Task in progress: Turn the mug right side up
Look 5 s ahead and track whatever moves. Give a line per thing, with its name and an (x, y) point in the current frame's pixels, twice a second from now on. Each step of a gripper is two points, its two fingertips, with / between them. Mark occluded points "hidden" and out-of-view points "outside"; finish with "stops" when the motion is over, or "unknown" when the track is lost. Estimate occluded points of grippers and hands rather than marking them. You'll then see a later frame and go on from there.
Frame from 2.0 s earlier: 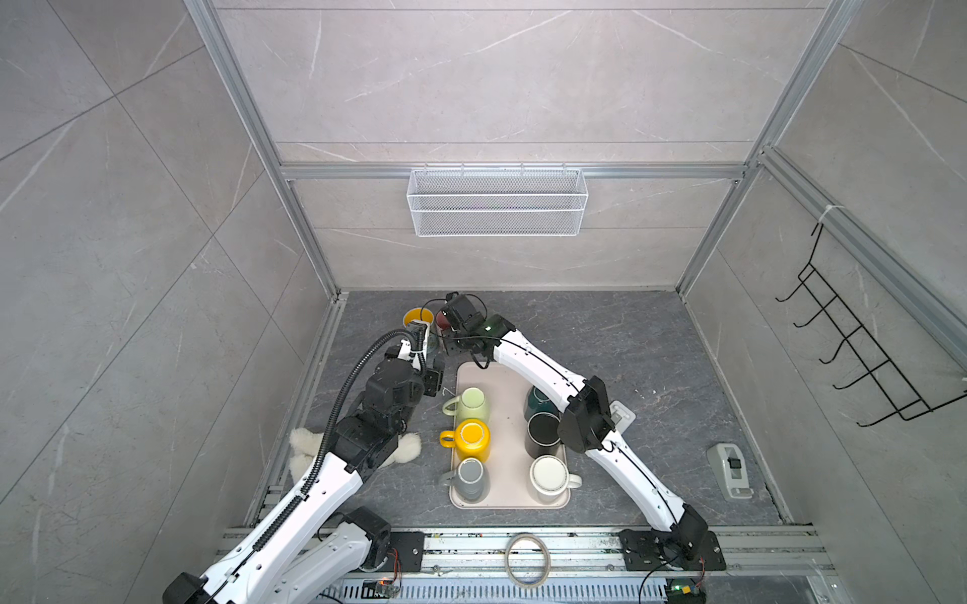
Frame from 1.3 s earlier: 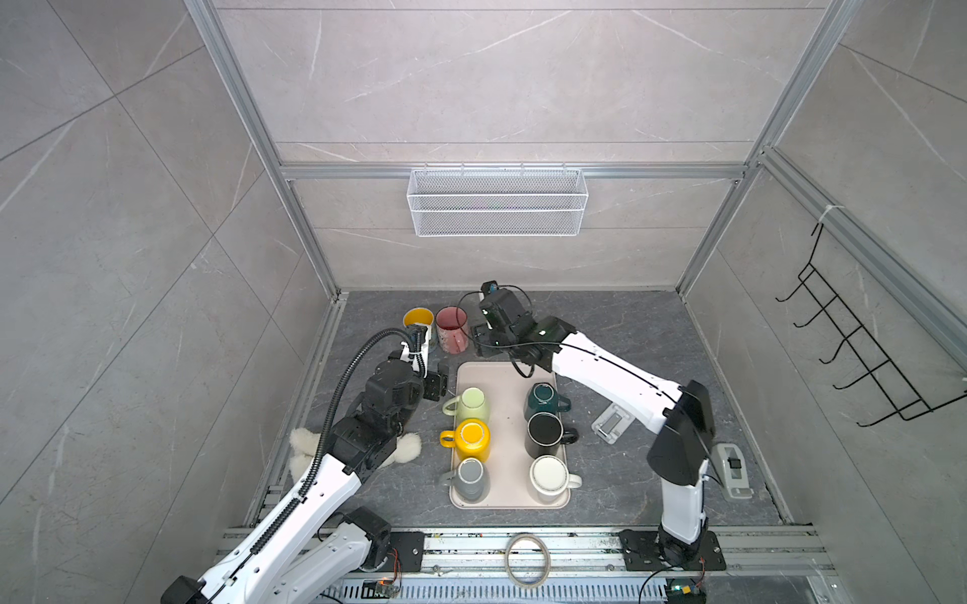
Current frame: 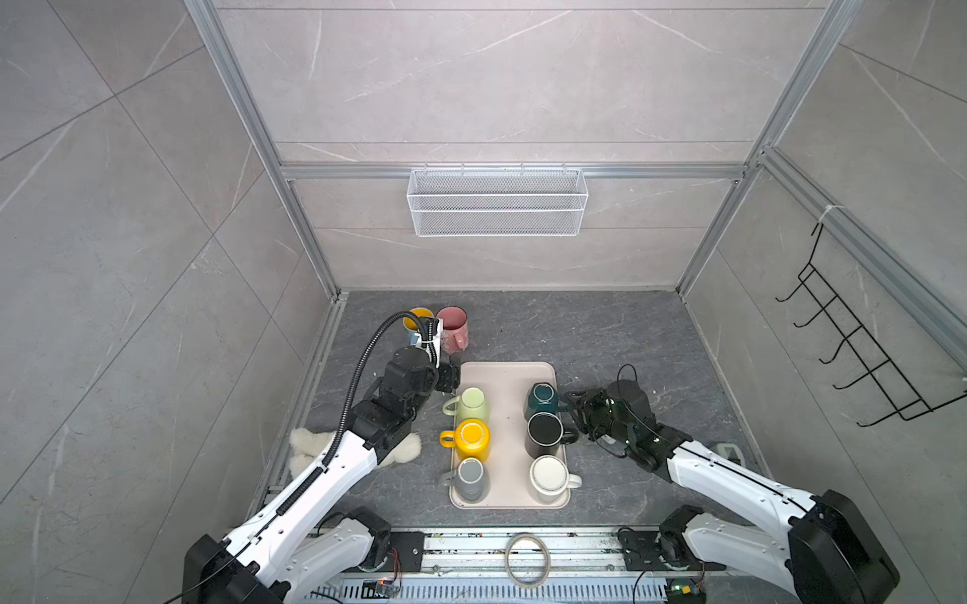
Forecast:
teal mug with white interior: (544, 400) (544, 400) (544, 400) (544, 400) (541, 399) (536, 396) (544, 393) (545, 385) (554, 370) (547, 352) (541, 339)
left gripper: (458, 359)/(438, 359) (457, 359)/(437, 359) (456, 358)/(436, 358) (454, 358)/(435, 358) (453, 358)/(434, 358) (453, 358)/(434, 358) (453, 358)/(434, 358) (457, 352)/(437, 352) (466, 330)/(449, 323) (484, 335)/(468, 324) (497, 350)/(483, 333)
right gripper: (565, 412)/(564, 396) (563, 411)/(562, 396) (561, 409)/(561, 396) (559, 405)/(559, 395) (554, 396)/(554, 387) (546, 384)/(547, 376) (547, 376)/(549, 369) (541, 367)/(544, 360) (539, 372)/(544, 365) (526, 365)/(531, 358) (517, 357)/(523, 352)

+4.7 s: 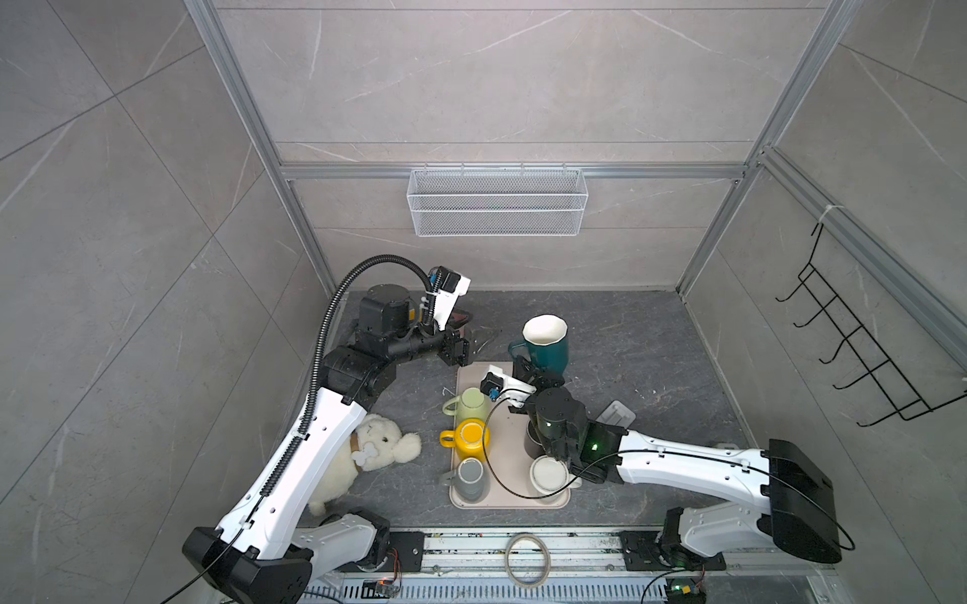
teal mug with white interior: (544, 344) (538, 339) (532, 340) (529, 340) (525, 339) (522, 337) (521, 338) (505, 334) (487, 326) stops
left gripper: (491, 338)/(476, 326) (501, 352)/(488, 334) (509, 355)/(497, 337) (511, 356)/(502, 341) (510, 355)/(505, 344) (508, 351)/(505, 344) (508, 350)/(505, 344) (492, 346)/(489, 340) (480, 336)/(475, 332) (484, 335)/(479, 332) (486, 341)/(482, 340)
right gripper: (520, 361)/(526, 355) (515, 357)/(521, 352) (509, 359)/(516, 355) (506, 361)/(512, 356) (502, 361)/(508, 356) (499, 359)/(506, 355) (499, 359)/(510, 356) (511, 364)/(537, 358) (539, 365)/(562, 357) (558, 371)/(570, 364) (551, 371)/(554, 362)

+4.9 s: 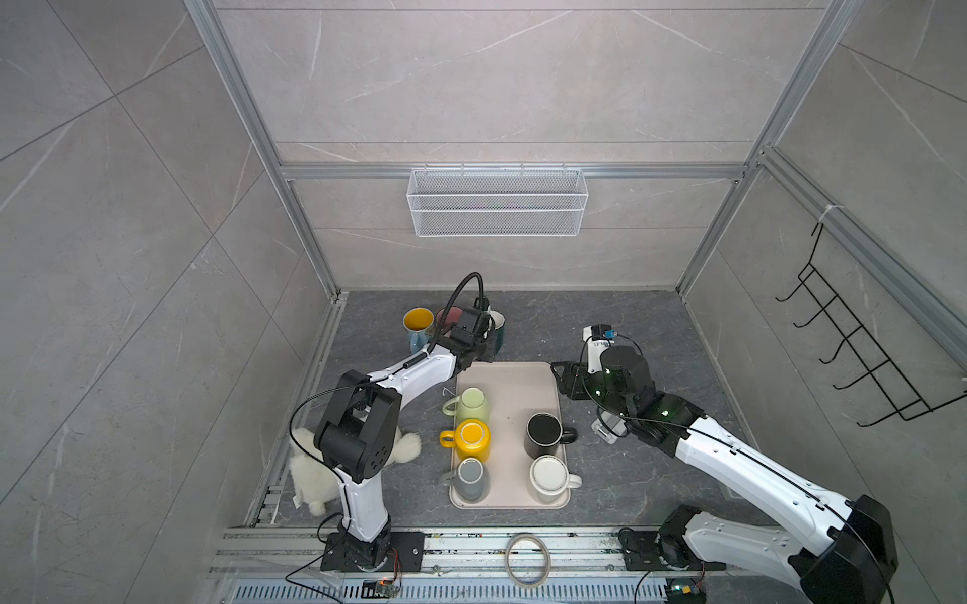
left gripper: (486, 341)/(482, 340) (485, 341)/(481, 340) (482, 340)/(478, 338) (486, 340)/(476, 337) (490, 340)/(474, 336) (482, 340)/(464, 337) (467, 341)/(448, 339) (454, 341)/(435, 341) stops
right gripper: (551, 371)/(554, 362) (545, 370)/(548, 361) (544, 368)/(547, 359) (542, 368)/(546, 359) (541, 368)/(546, 359) (542, 377)/(544, 366) (544, 392)/(541, 376) (550, 406)/(544, 387) (572, 423)/(566, 399) (578, 442)/(576, 420) (567, 438)/(568, 422)

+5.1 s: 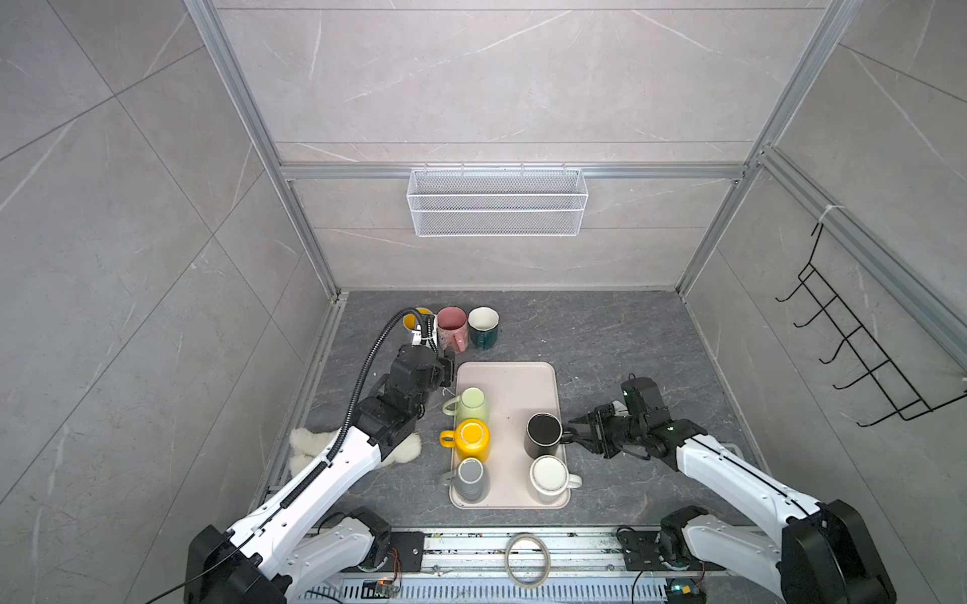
black mug: (547, 435) (545, 433) (545, 433) (545, 433) (544, 433) (544, 432) (544, 408) (546, 394) (550, 383) (554, 365) (545, 360)
left gripper: (455, 347)/(435, 347) (456, 349)/(437, 349) (456, 349)/(437, 349) (456, 349)/(437, 349) (456, 349)/(437, 349) (458, 350)/(438, 350) (458, 350)/(439, 350) (461, 343)/(442, 342) (469, 325)/(452, 321) (484, 321)/(469, 315) (503, 341)/(489, 328)
right gripper: (565, 438)/(567, 423) (562, 435)/(564, 423) (562, 431)/(562, 423) (562, 428)/(562, 421) (558, 423)/(558, 417) (553, 414)/(553, 408) (542, 387)/(543, 381) (529, 378)/(533, 372) (526, 384)/(531, 377) (521, 375)/(527, 371) (512, 371)/(518, 366)

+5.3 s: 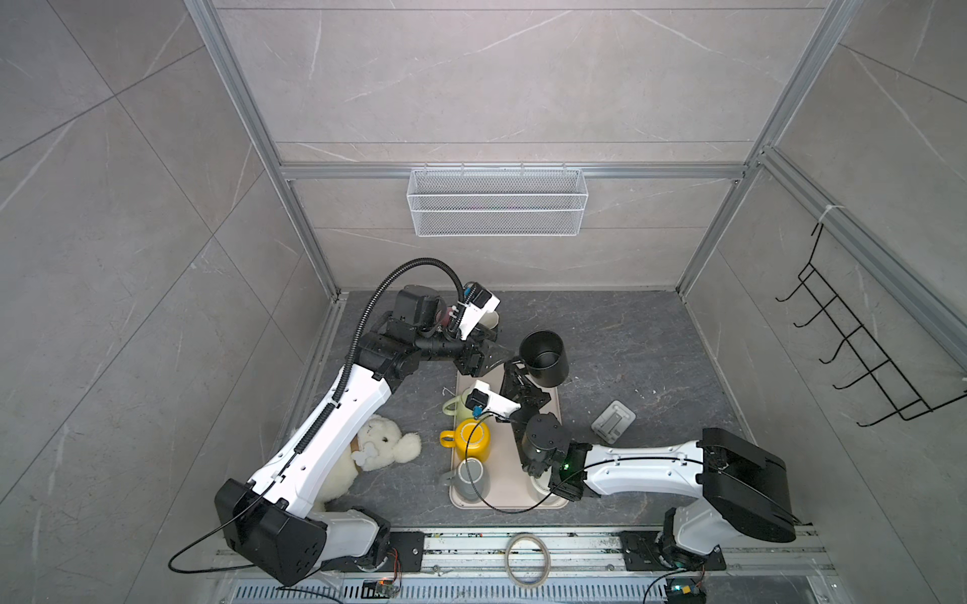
black mug: (542, 359) (540, 359) (537, 359) (535, 359) (532, 354) (529, 349) (527, 348) (521, 345) (517, 335) (527, 338) (530, 322)
left gripper: (509, 358)/(496, 341) (516, 367)/(503, 352) (520, 372)/(510, 360) (520, 371)/(515, 364) (517, 367)/(514, 361) (517, 362)/(514, 356) (516, 362)/(512, 356) (512, 359)/(508, 353) (509, 350)/(505, 344) (521, 349)/(517, 344) (527, 335)/(523, 332)
right gripper: (509, 370)/(515, 365) (507, 373)/(514, 368) (506, 375)/(513, 371) (505, 376)/(512, 371) (502, 374)/(511, 371) (501, 373)/(515, 371) (509, 371)/(530, 367) (523, 369)/(549, 360) (541, 373)/(568, 365) (535, 379)/(547, 374) (533, 373)/(545, 367)

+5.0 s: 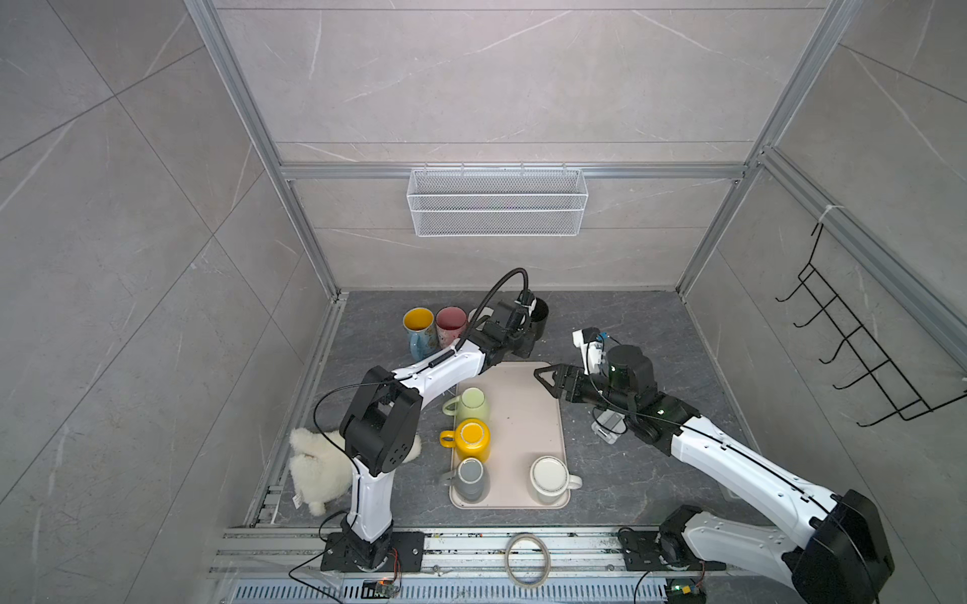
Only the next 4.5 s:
left gripper: (527, 335)/(523, 332) (525, 337)/(520, 334) (523, 339)/(517, 336) (518, 340)/(512, 338) (518, 339)/(510, 337) (521, 337)/(508, 334) (520, 333)/(501, 329) (496, 325)/(478, 320) (446, 371)/(434, 367) (436, 398)/(428, 383)
right gripper: (533, 373)/(545, 367) (540, 375)/(547, 369) (544, 376)/(549, 370) (545, 376)/(550, 368) (545, 376)/(549, 369) (545, 379)/(547, 371) (543, 382)/(543, 374) (536, 391)/(529, 377) (522, 394)/(512, 380) (517, 394)/(507, 381)

